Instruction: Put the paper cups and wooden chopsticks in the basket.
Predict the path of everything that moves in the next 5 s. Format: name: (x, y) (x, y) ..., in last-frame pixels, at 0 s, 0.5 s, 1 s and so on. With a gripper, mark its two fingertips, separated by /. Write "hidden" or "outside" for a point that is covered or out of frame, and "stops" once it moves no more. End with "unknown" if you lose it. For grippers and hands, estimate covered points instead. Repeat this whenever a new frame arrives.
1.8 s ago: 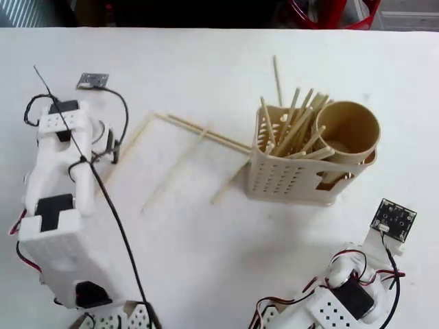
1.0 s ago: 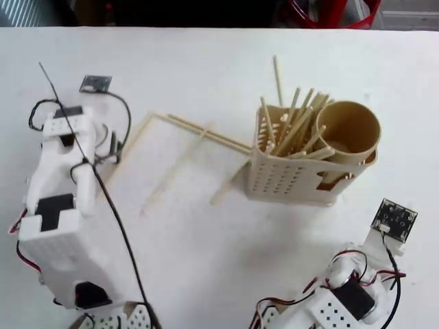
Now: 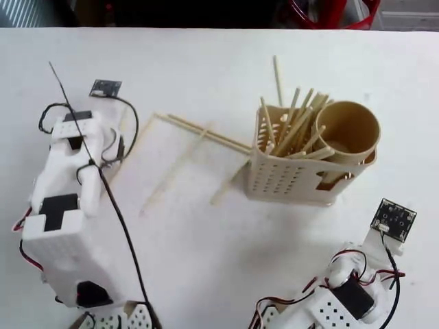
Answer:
wooden chopstick: (126, 160) (127, 160) (128, 160) (123, 142) (124, 123) (211, 104) (313, 84) (300, 114) (291, 131) stops
left gripper: (110, 157)/(119, 160) (105, 155)/(115, 160) (119, 153)/(129, 159) (122, 137)/(129, 142) (125, 119)/(130, 123) (209, 99)/(215, 103) (310, 80)/(317, 87) (306, 84)/(316, 92) (219, 95)/(230, 101) (166, 121)/(178, 125) (171, 148)/(184, 154)

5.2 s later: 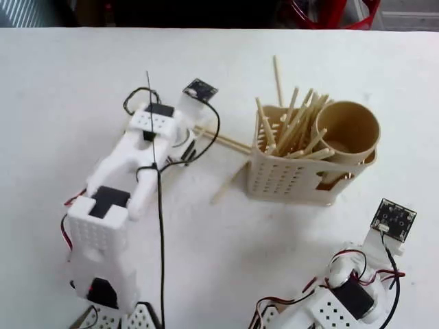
wooden chopstick: (176, 167) (168, 156) hidden (285, 64) (322, 77) (319, 76) (317, 79) (319, 77) (303, 65) (294, 73) (288, 86)
left gripper: (173, 159)/(186, 165) (166, 151)/(174, 155) (181, 125)/(187, 128) (277, 68)/(285, 72) (313, 79)/(321, 85) (312, 77)/(319, 82) (311, 79)/(318, 83) (312, 77)/(319, 81) (297, 66)/(305, 70) (288, 75)/(296, 79) (282, 89)/(290, 93)

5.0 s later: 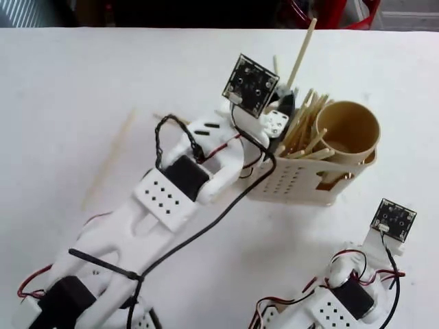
wooden chopstick: (108, 157) (108, 157) (108, 157) hidden (109, 157) (109, 151) (105, 134) hidden (309, 52) (327, 57) hidden
wooden chopstick: (288, 86) hidden (261, 134) (261, 134) (261, 134) (261, 134) (261, 134) (261, 134) hidden hidden hidden
left gripper: (282, 89)/(290, 93) (278, 94)/(291, 102) (237, 68)/(251, 72) (146, 96)/(160, 100) (99, 144)/(113, 148) (106, 144)/(117, 149) (113, 126)/(118, 130) (170, 104)/(176, 108) (306, 51)/(314, 55) (320, 60)/(329, 64) (304, 64)/(319, 71)

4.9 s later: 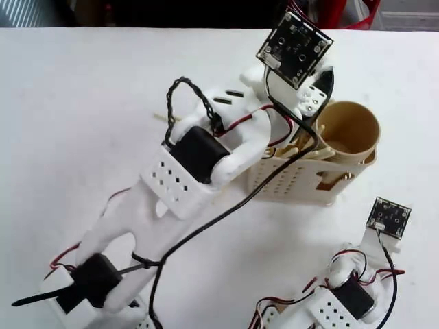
wooden chopstick: (219, 136) (219, 136) (219, 136) (219, 138) (217, 141) (213, 144) stops
wooden chopstick: (204, 134) (204, 134) (204, 134) (204, 137) (202, 142) (198, 149) stops
left gripper: (316, 60)/(331, 67) (257, 80)/(272, 87) (198, 100)/(213, 106) (175, 115)/(188, 120) (163, 128)/(171, 133) (142, 127)/(147, 134) (142, 116)/(147, 125) (166, 141)/(168, 152) (175, 148)/(176, 162) (175, 146)/(177, 159) (176, 145)/(177, 157)

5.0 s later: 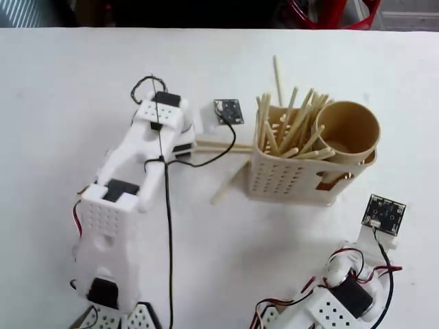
wooden chopstick: (213, 144) (213, 144) (213, 144) (197, 142) (181, 140) (164, 140) (146, 151) (149, 149) (152, 147) (164, 125) (178, 99)
wooden chopstick: (197, 151) (197, 151) (197, 150) (182, 149) (168, 147) (153, 149) (138, 162) (142, 161) (147, 161) (158, 141) (171, 118)
left gripper: (176, 145)/(177, 157) (176, 138)/(178, 149) (181, 144)/(182, 151) (169, 144)/(170, 151) (156, 145)/(159, 151) (144, 149)/(148, 155) (133, 166)/(139, 171) (137, 167)/(143, 171) (142, 168)/(148, 171) (151, 153)/(158, 156) (162, 135)/(169, 138)

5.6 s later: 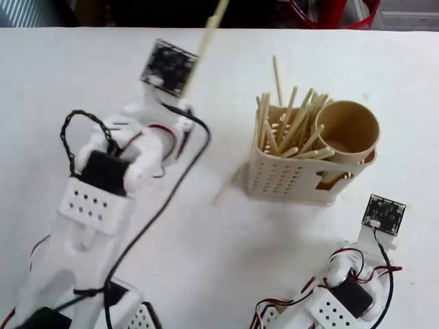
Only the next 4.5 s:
wooden chopstick: (195, 67) (312, 63) (335, 51) (342, 61) (336, 71) (331, 76) (323, 75) (323, 75) (322, 75) (318, 75)
wooden chopstick: (187, 89) (303, 75) (324, 64) (330, 74) (324, 86) (319, 91) (312, 90) (312, 90) (311, 90) (307, 89)
left gripper: (174, 112)/(182, 116) (293, 76)/(301, 82) (316, 65)/(324, 71) (321, 78)/(328, 83) (311, 93)/(318, 98) (306, 99)/(314, 104) (301, 96)/(309, 101) (301, 96)/(309, 101) (301, 96)/(308, 100) (298, 94)/(306, 99)

